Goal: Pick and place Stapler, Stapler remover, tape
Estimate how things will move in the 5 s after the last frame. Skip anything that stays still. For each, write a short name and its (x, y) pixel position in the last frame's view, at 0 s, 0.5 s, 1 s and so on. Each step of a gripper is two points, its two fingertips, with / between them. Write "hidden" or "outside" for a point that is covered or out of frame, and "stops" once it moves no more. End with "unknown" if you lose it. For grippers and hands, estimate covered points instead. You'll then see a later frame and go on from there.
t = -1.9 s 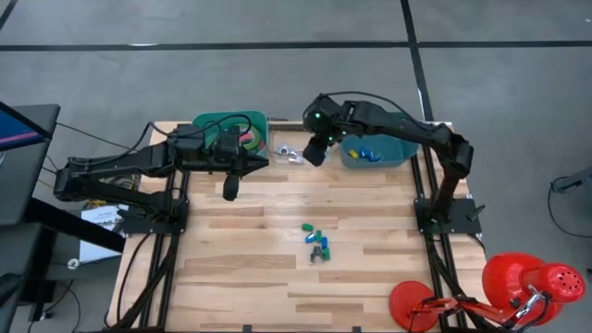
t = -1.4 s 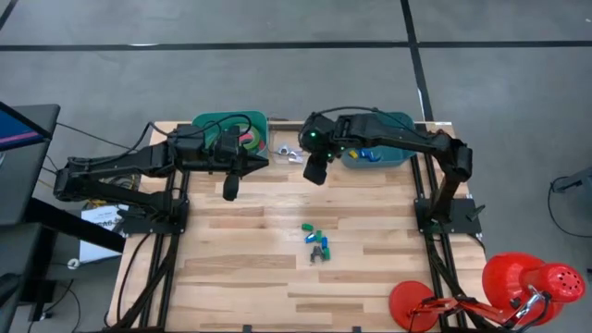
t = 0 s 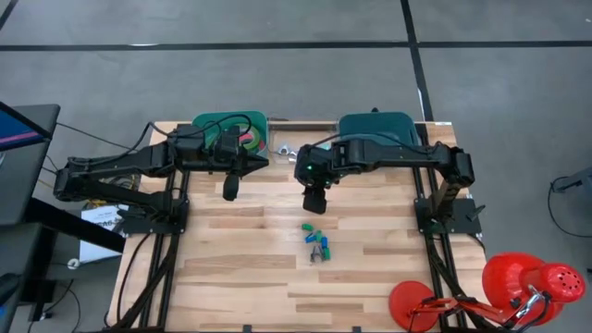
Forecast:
robot's right gripper: (304, 195)/(305, 185) (306, 207)/(306, 196) (321, 231)/(319, 219) (326, 257)/(320, 243) (319, 268)/(312, 254) (317, 266)/(312, 253) (330, 267)/(322, 252) (335, 262)/(326, 248) (326, 246)/(322, 231) (320, 242)/(317, 227) (319, 245)/(316, 226)

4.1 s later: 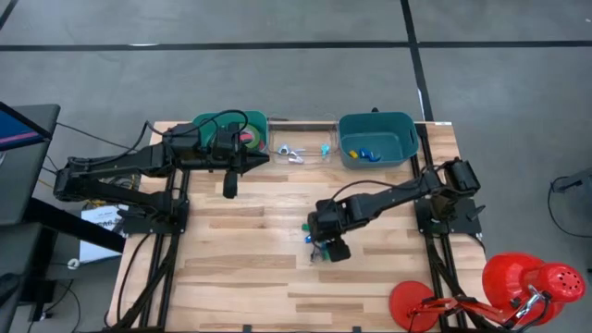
robot's right gripper: (324, 245)/(320, 229) (321, 242)/(317, 227) (317, 245)/(314, 225) (316, 242)/(314, 223) (319, 244)/(317, 226) (319, 244)/(317, 226) (320, 243)/(318, 228) (319, 241)/(318, 230) (319, 241)/(318, 230) (320, 238)/(319, 226) (313, 226)/(312, 215)

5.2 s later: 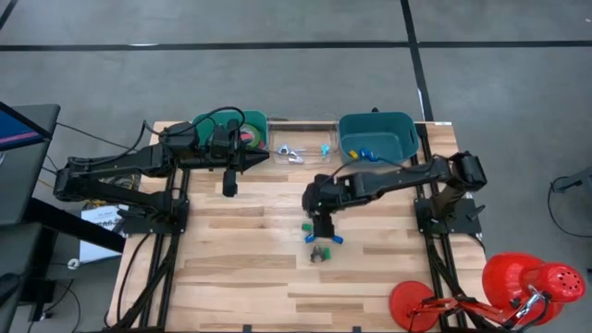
small green cap: hidden (312, 186) hidden hidden hidden hidden hidden hidden hidden hidden (359, 158)
robot's right gripper: (309, 217)/(309, 206) (310, 197)/(311, 186) (321, 161)/(325, 150) (341, 142)/(347, 134) (352, 142)/(359, 135) (359, 155)/(365, 148) (358, 155)/(366, 146) (353, 157)/(361, 147) (352, 179)/(357, 166) (351, 212)/(352, 197) (352, 232)/(353, 217)

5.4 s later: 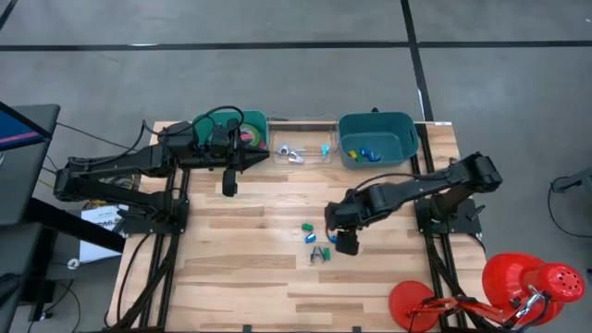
robot's right gripper: (340, 236)/(342, 221) (336, 242)/(339, 227) (333, 246)/(337, 231) (336, 248)/(339, 234) (335, 248)/(338, 234) (335, 245)/(337, 237) (335, 243)/(336, 239) (336, 244)/(337, 240) (332, 235)/(333, 231) (330, 220)/(331, 216) (329, 210)/(330, 206)

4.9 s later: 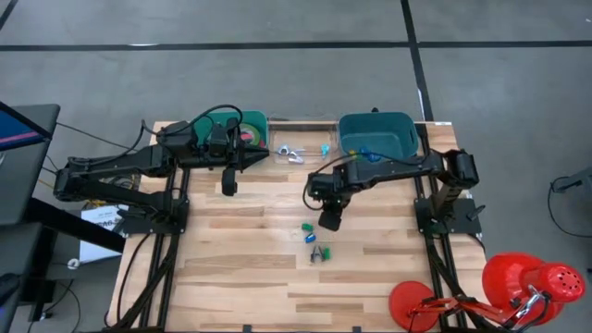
robot's right gripper: (329, 212)/(330, 208) (329, 201)/(331, 198) (343, 170)/(345, 167) (356, 142)/(358, 140) (354, 146)/(357, 144) (352, 149)/(358, 145) (344, 164)/(351, 155) (338, 198)/(340, 186) (333, 223)/(334, 210) (329, 241)/(329, 225) (317, 253)/(317, 237)

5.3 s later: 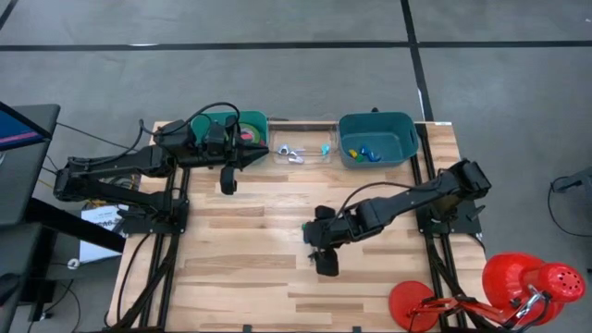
robot's right gripper: (309, 257)/(309, 240) (318, 265)/(317, 249) (328, 272)/(325, 254) (329, 272)/(324, 251) (331, 267)/(326, 247) (326, 263)/(321, 243) (328, 266)/(321, 247) (329, 262)/(323, 243) stops

